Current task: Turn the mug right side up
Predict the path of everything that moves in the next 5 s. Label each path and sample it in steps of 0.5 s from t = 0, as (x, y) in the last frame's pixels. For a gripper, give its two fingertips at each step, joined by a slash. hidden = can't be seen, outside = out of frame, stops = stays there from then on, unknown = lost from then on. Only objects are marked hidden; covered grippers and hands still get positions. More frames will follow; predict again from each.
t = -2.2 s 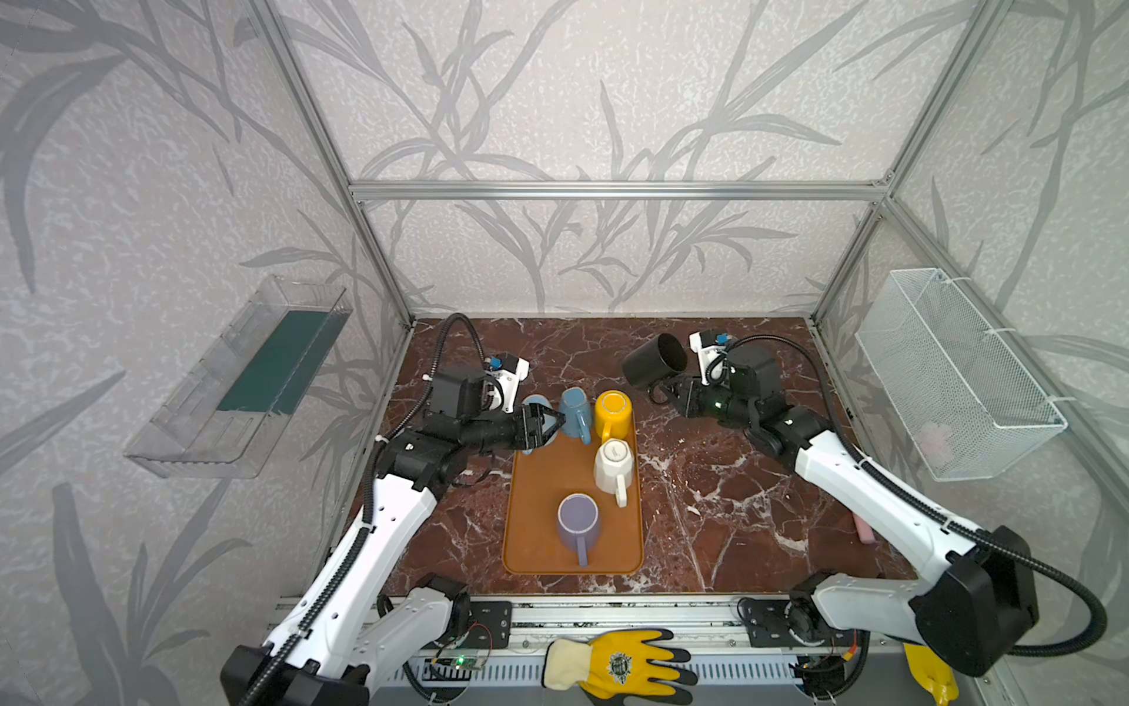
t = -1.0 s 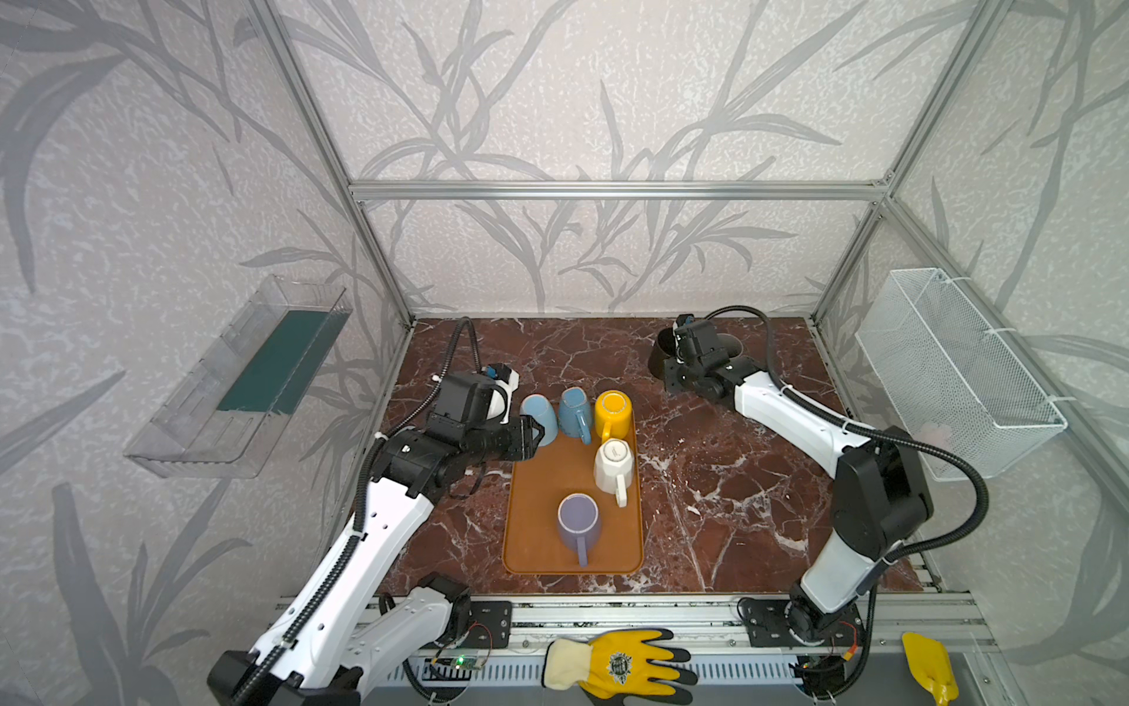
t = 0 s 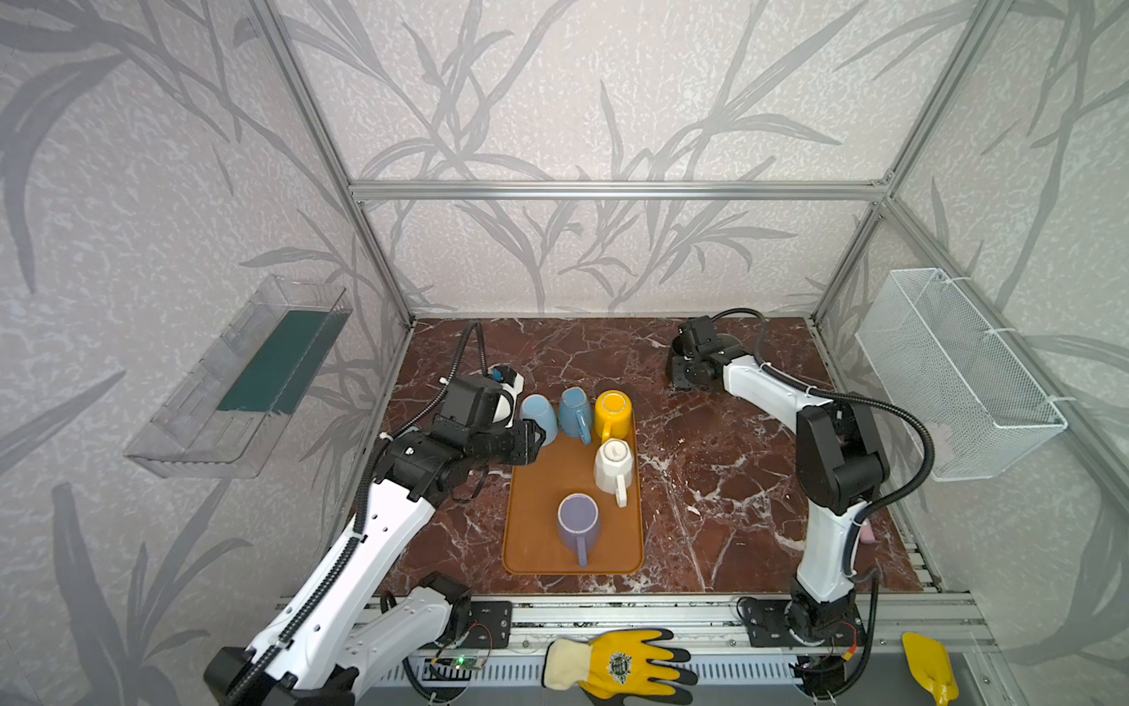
robot's right gripper: (684, 372)/(691, 372) (682, 372)/(690, 372) (684, 372)/(692, 372) (684, 374)/(692, 374) (683, 373)/(693, 373) (680, 371)/(702, 371) (689, 387)/(719, 387) (690, 418)/(717, 419) (705, 410)/(732, 411) (722, 412)/(750, 414) (722, 414)/(749, 416)

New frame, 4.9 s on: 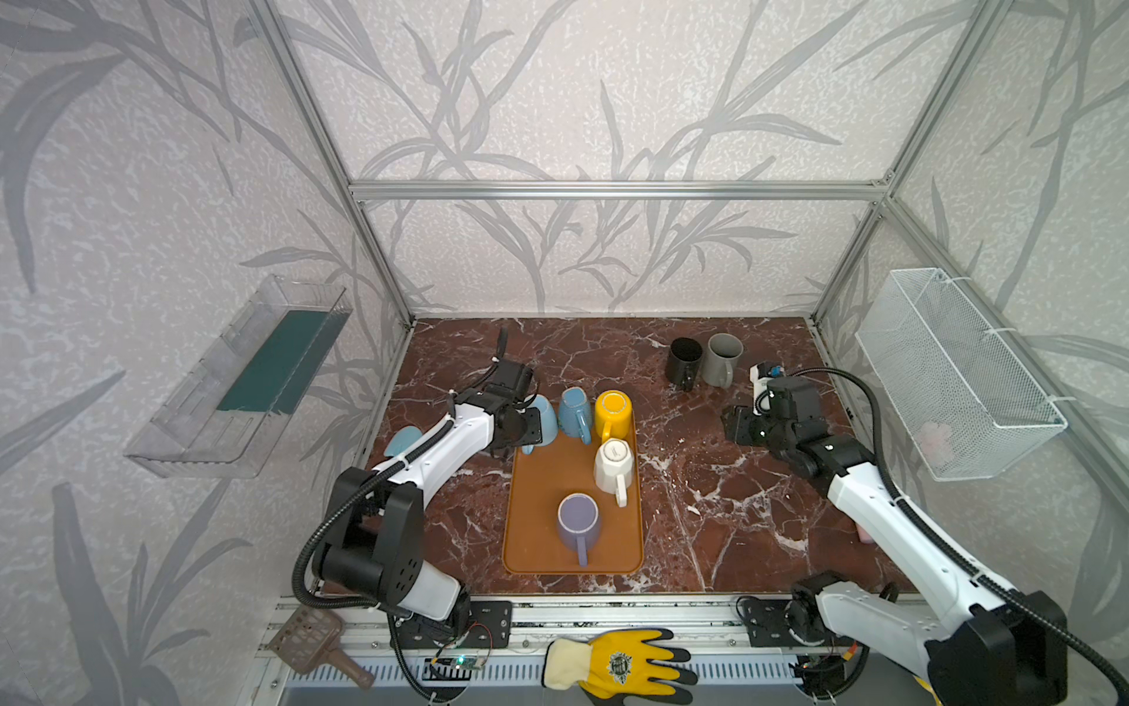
light blue mug: (538, 420) (538, 420) (538, 420) (538, 420) (539, 418) (539, 425) (542, 443) stops
robot's left gripper: (513, 436)/(536, 433) (520, 437)/(539, 435) (527, 437)/(543, 434) (523, 438)/(538, 436) (529, 432)/(531, 432) (529, 435)/(532, 435) (530, 457)/(533, 457) stops

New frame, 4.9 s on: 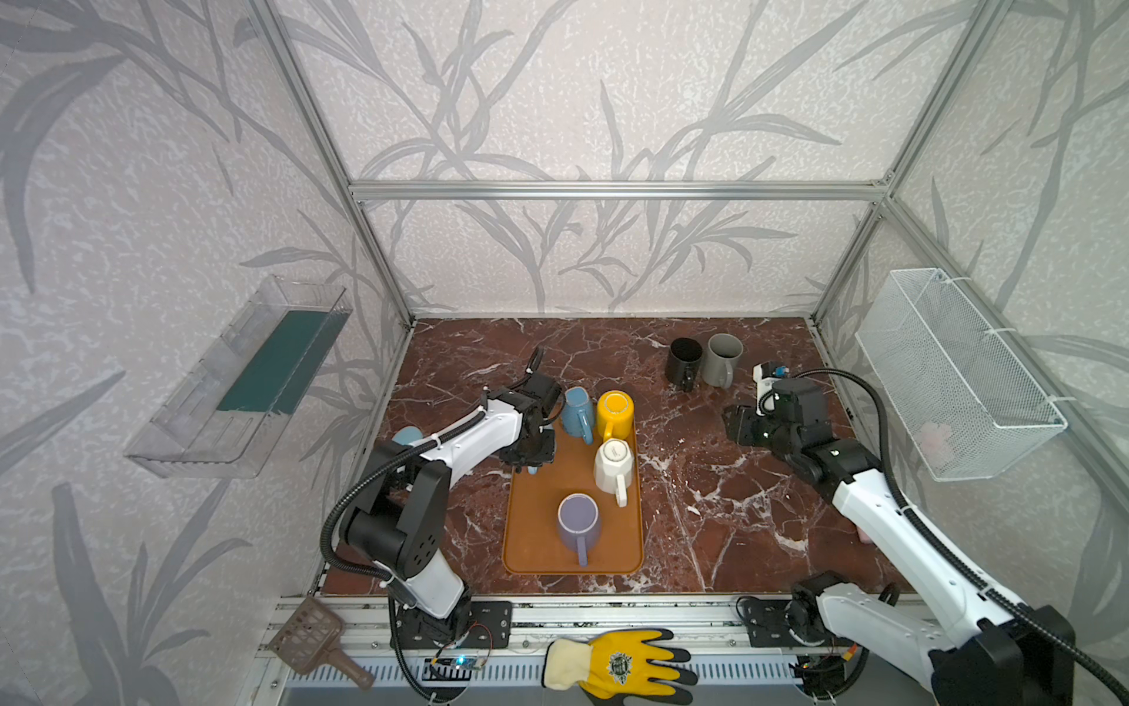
light blue mug: (538, 443) (538, 443) (546, 420) (552, 396) (567, 387) (574, 384) stops
robot's left gripper: (530, 461)/(535, 461) (530, 461)/(535, 461) (536, 440)/(541, 440) (552, 422)/(556, 421) (576, 418)/(578, 418) (586, 411)/(587, 411) (587, 413)/(588, 413) stops
robot's right gripper: (723, 412)/(751, 415) (716, 413)/(742, 415) (669, 419)/(690, 418) (639, 414)/(655, 412) (622, 413)/(633, 410) (608, 415)/(615, 412) (602, 416)/(605, 412) (591, 416)/(592, 414) (590, 413)/(590, 412) (592, 418)/(592, 417) (596, 421)/(597, 420)

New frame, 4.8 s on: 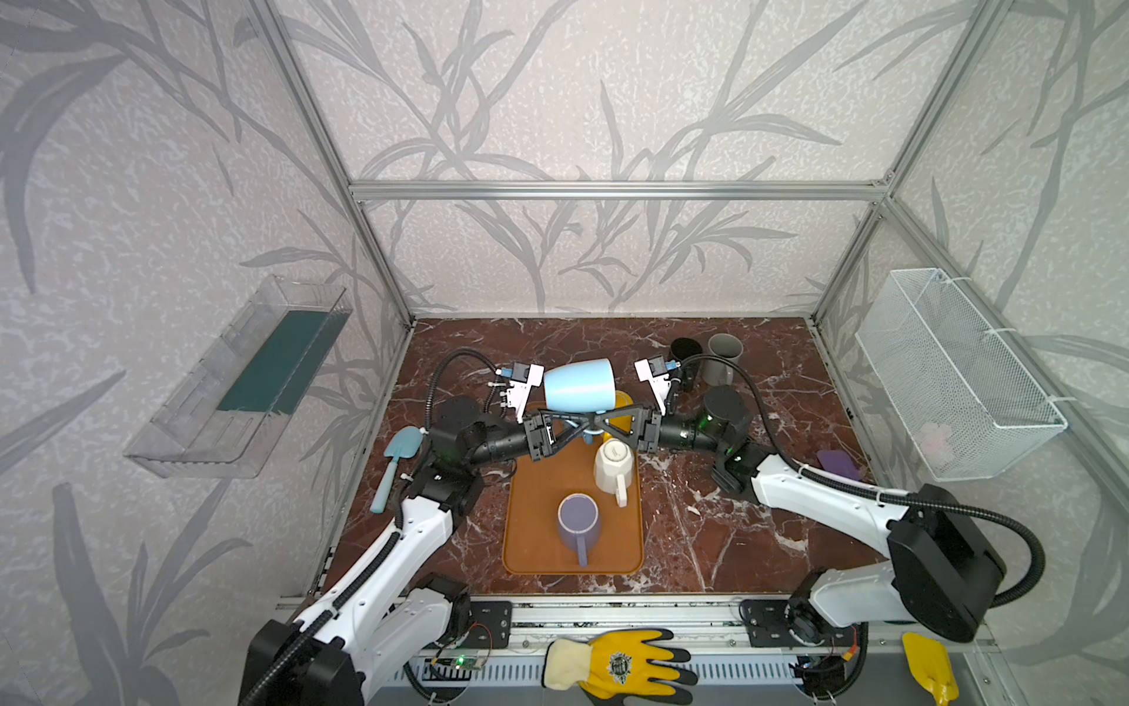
light blue mug: (579, 388) (582, 391) (584, 390) (585, 388) (585, 385) (584, 383) (583, 383) (588, 381) (610, 370) (634, 355) (649, 346)
robot's right gripper: (594, 421)/(595, 419) (599, 423)/(600, 421) (599, 424)/(600, 422) (595, 420)/(596, 418) (593, 417)/(594, 416) (588, 414)/(589, 412) (590, 413)/(591, 411) (596, 409)/(598, 408) (616, 400)/(619, 399) (640, 376)/(644, 376) (650, 369)/(656, 369)

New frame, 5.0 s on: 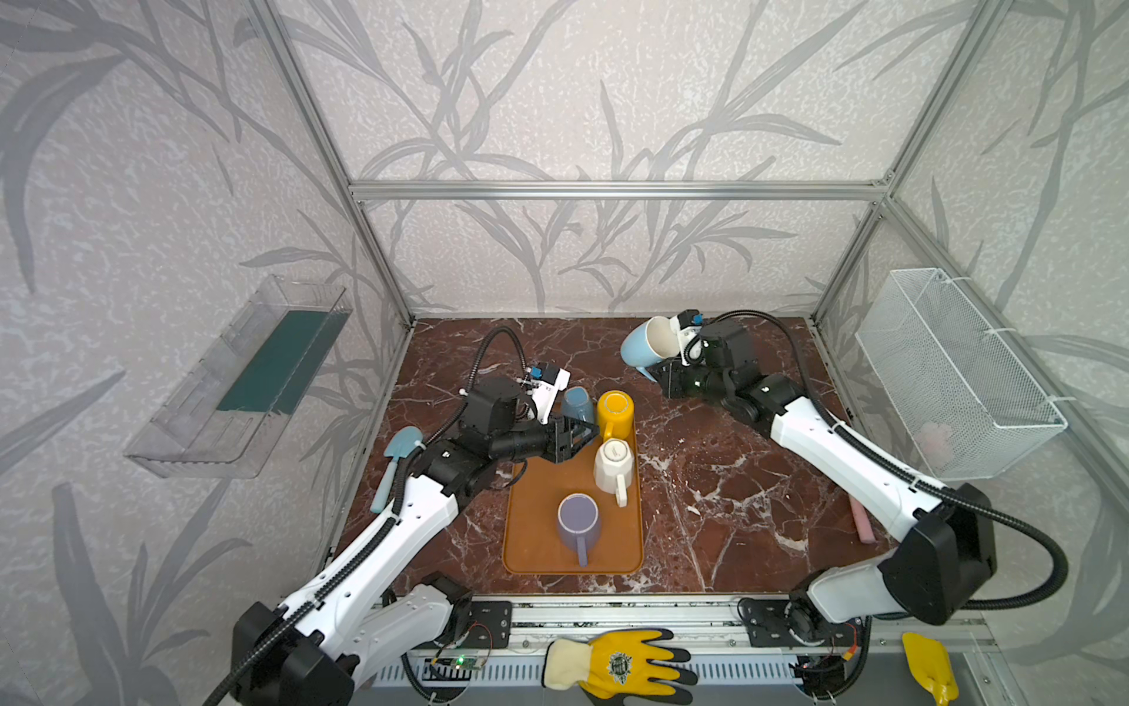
robot's left gripper: (586, 426)/(597, 430) (575, 430)/(587, 433) (566, 434)/(579, 437) (568, 430)/(581, 433) (568, 430)/(581, 433) (571, 431)/(583, 435) (570, 432)/(583, 435) (570, 432)/(583, 435) (568, 432)/(581, 436) (563, 415)/(576, 416) (553, 417)/(566, 416)
robot's right gripper: (650, 369)/(656, 369) (650, 372)/(657, 372) (641, 371)/(648, 371) (637, 366)/(644, 365) (644, 371)/(650, 370) (646, 374)/(653, 373) (650, 375)/(657, 374) (652, 378)/(662, 377) (649, 380)/(669, 379) (670, 398)/(694, 397) (682, 418)/(707, 417)

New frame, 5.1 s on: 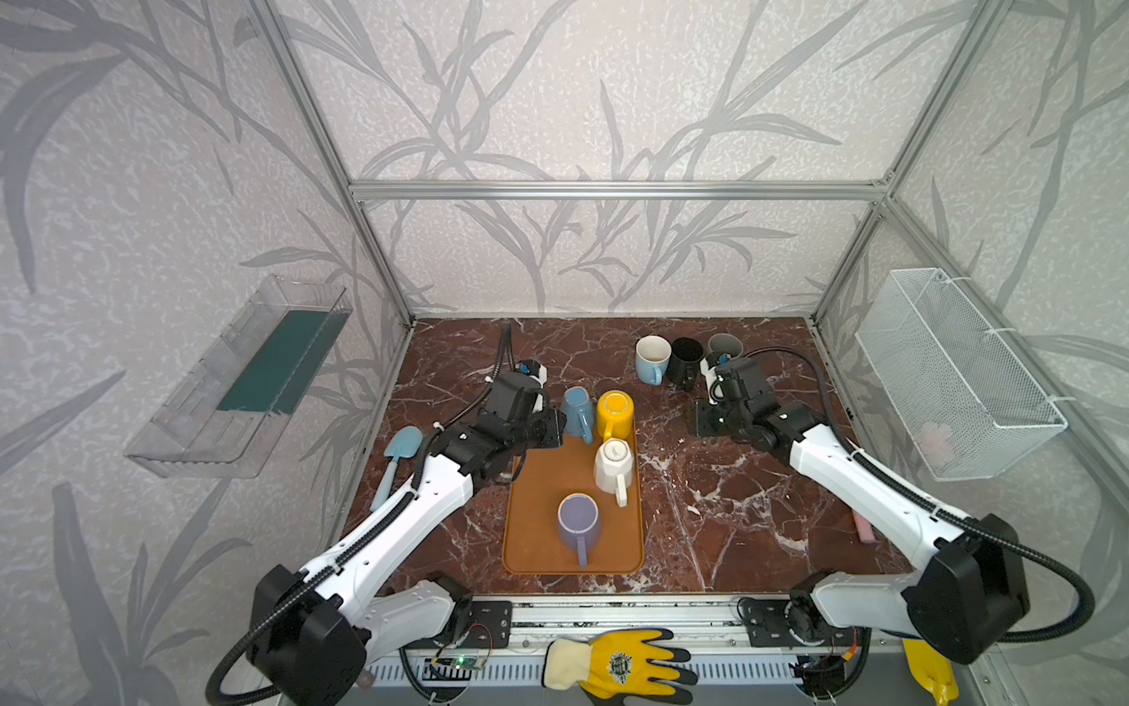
robot's left gripper: (552, 420)/(565, 419) (553, 433)/(565, 432) (565, 427)/(576, 425) (573, 419)/(583, 417) (575, 425)/(586, 423) (574, 428)/(585, 426) (559, 433)/(569, 433) stops

